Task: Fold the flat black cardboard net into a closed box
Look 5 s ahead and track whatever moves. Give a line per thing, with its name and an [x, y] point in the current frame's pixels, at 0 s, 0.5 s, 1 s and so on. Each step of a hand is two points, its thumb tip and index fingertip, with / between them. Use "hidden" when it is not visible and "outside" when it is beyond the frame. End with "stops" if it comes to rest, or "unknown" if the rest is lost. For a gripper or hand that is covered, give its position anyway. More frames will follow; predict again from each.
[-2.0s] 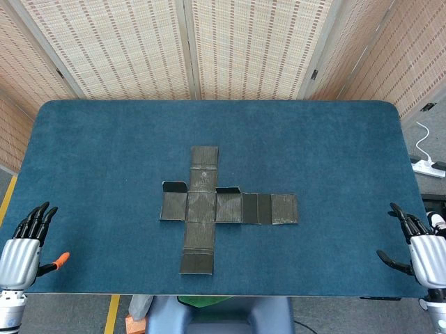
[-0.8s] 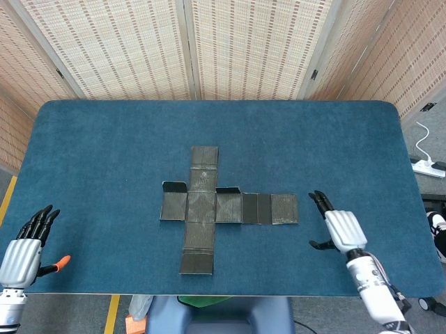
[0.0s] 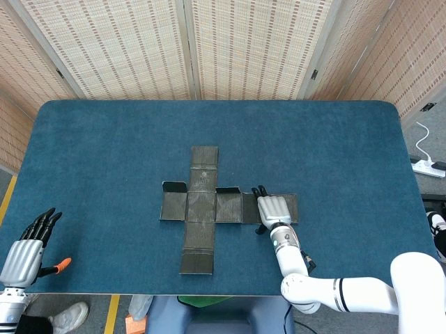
black cardboard box net: [217, 209] [217, 209] [217, 209] [217, 209] [213, 209] [210, 209] [210, 208] [210, 207] [210, 208] [209, 209] [205, 210]
left robot hand: [70, 259]/[61, 213] [68, 261]/[60, 214] [68, 262]/[60, 216] [68, 263]/[60, 216] [74, 255]/[67, 209] [101, 223]/[101, 188] [127, 215]/[130, 176] [150, 219]/[154, 176] [165, 225]/[169, 179] [180, 231]/[185, 185] [184, 237]/[191, 193]
right robot hand: [256, 232]/[252, 189] [252, 225]/[249, 185] [249, 225]/[245, 186] [247, 223]/[243, 189] [244, 220]/[238, 187] [239, 218]/[230, 184] [236, 217]/[227, 182] [233, 216]/[223, 182] [227, 214]/[216, 183] [217, 214]/[203, 186] [208, 217]/[193, 193]

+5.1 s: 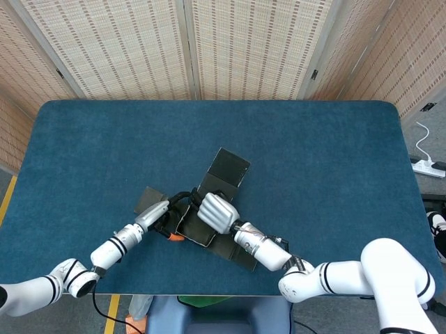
black cardboard box net: [204, 210] [199, 216] [198, 216] [199, 214] [189, 206] [172, 188] [162, 176] [166, 185] [165, 194] [173, 198] [178, 201]
left robot hand: [184, 239]/[192, 194] [187, 246]/[190, 209] [189, 244]/[190, 209] [190, 243]/[189, 211] [178, 232]/[173, 204] [159, 213]/[154, 192] [143, 200]/[145, 183] [148, 212]/[150, 191] [156, 227]/[155, 198] [167, 236]/[165, 202] [173, 239]/[171, 204]
right robot hand: [206, 217]/[191, 194] [199, 222]/[185, 200] [199, 223]/[185, 202] [205, 224]/[183, 199] [215, 223]/[193, 191] [243, 221]/[223, 176] [252, 217]/[247, 164] [216, 210]/[198, 154] [206, 212]/[183, 163] [200, 217]/[177, 179] [195, 223]/[172, 192]

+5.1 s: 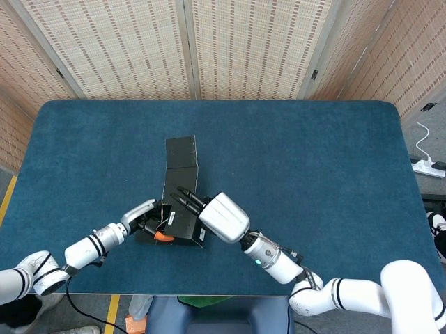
black cardboard box net: [178, 201] [182, 210] [181, 210] [180, 209] [182, 212] [184, 214] [185, 215] [187, 214] stops
left robot hand: [174, 239]/[172, 205] [175, 246]/[178, 212] [179, 247]/[180, 214] [178, 246]/[180, 213] [178, 250]/[180, 212] [178, 252]/[181, 212] [179, 253]/[182, 213] [180, 253]/[182, 213] stops
right robot hand: [194, 224]/[171, 195] [193, 235]/[171, 213] [191, 239]/[171, 220] [188, 237]/[169, 221] [192, 242]/[174, 225] [194, 245]/[176, 230] [194, 247]/[178, 235] [195, 248]/[179, 236] [197, 249]/[181, 236] [200, 251]/[188, 238] [201, 252]/[193, 243]

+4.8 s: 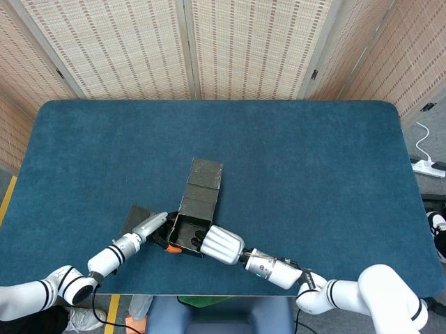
black cardboard box net: [189, 213] [190, 214] [187, 214] [187, 212] [187, 207] [194, 205] [196, 204] [193, 205] [193, 205] [189, 204] [186, 191]
left robot hand: [182, 250]/[183, 212] [182, 252]/[183, 214] [182, 253]/[183, 215] [182, 251]/[183, 214] [183, 246]/[183, 209] [186, 244]/[185, 198] [180, 242]/[184, 196] [169, 237]/[169, 187] [164, 235]/[161, 184] [160, 237]/[157, 186] [151, 232]/[145, 184]
right robot hand: [201, 252]/[192, 241] [201, 253]/[195, 244] [199, 252]/[192, 241] [200, 250]/[194, 239] [203, 245]/[197, 233] [213, 235]/[187, 219] [229, 239]/[207, 211] [231, 259]/[227, 211] [213, 248]/[220, 203] [201, 248]/[213, 205] [194, 233]/[208, 198]

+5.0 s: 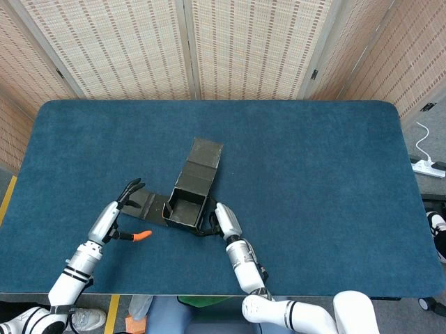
black cardboard box net: [186, 191] [176, 180] [184, 189] [197, 197] [200, 200] [203, 200] [205, 201] [208, 202] [209, 203] stops
left robot hand: [151, 232]/[145, 184] [161, 273]/[164, 249] [165, 251]/[160, 227] [162, 229]/[168, 201] [175, 229]/[186, 202] [184, 231]/[198, 209] [189, 237]/[206, 221] [192, 240]/[205, 223] [193, 242]/[203, 227] [192, 244]/[204, 233] [190, 246]/[201, 236]
right robot hand: [194, 233]/[208, 198] [190, 217]/[206, 184] [205, 225]/[218, 190] [213, 239]/[221, 201] [212, 244]/[219, 204] [214, 244]/[219, 204] [217, 244]/[221, 205] [221, 245]/[224, 207] [222, 248]/[225, 209] [221, 250]/[225, 210] [217, 252]/[223, 212]

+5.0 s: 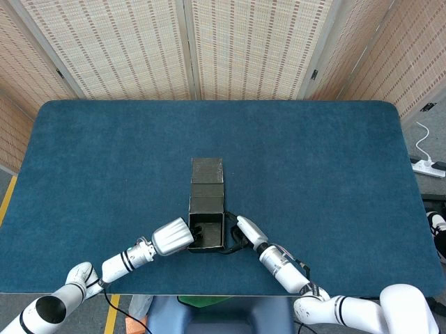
black cardboard box net: [207, 206] [206, 207] [205, 196] [204, 187] [208, 187] [207, 187] [206, 187] [206, 186] [206, 185] [200, 186] [200, 207]
left robot hand: [190, 246]/[201, 236] [188, 247]/[199, 237] [185, 238]/[204, 221] [179, 230]/[195, 202] [176, 233]/[185, 192] [176, 228]/[178, 185] [188, 228]/[189, 186] [193, 229]/[192, 188] [194, 225]/[191, 189] [187, 234]/[183, 194] [190, 238]/[186, 200]
right robot hand: [217, 252]/[223, 212] [217, 253]/[222, 214] [214, 240]/[220, 202] [213, 232]/[219, 193] [220, 239]/[226, 195] [240, 238]/[240, 192] [254, 229]/[254, 181] [259, 226]/[259, 180] [263, 223]/[265, 186] [242, 199]/[245, 175] [202, 189]/[202, 168]

